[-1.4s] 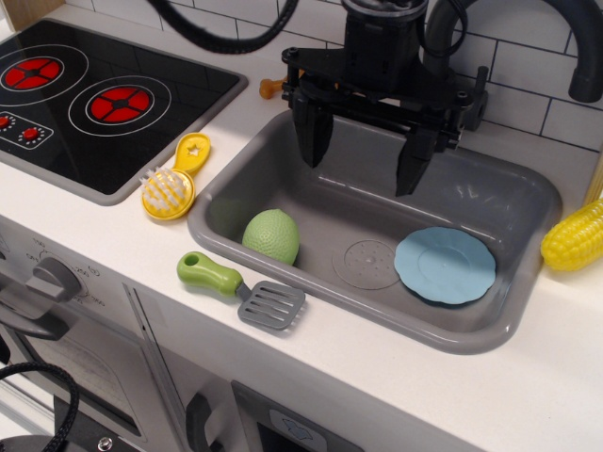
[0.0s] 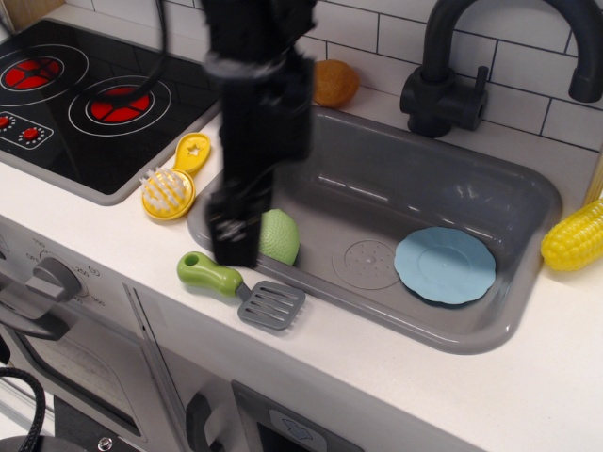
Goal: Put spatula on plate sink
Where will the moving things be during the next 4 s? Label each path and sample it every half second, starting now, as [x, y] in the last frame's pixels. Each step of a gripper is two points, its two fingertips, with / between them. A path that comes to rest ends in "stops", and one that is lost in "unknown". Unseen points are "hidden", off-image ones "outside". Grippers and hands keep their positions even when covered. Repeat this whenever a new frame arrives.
green-handled gray spatula: [241, 291] [241, 291] [242, 291] [252, 275] [315, 226] [387, 211] [424, 245] [423, 268] [421, 273]
black robot gripper: [237, 266]/[272, 200] [208, 294]/[245, 233] [203, 306]/[226, 262] [215, 293]/[230, 261] [282, 247]/[287, 214] [360, 236]/[352, 204] [403, 265]/[389, 234] [413, 287]/[393, 256] [430, 254]/[397, 204]

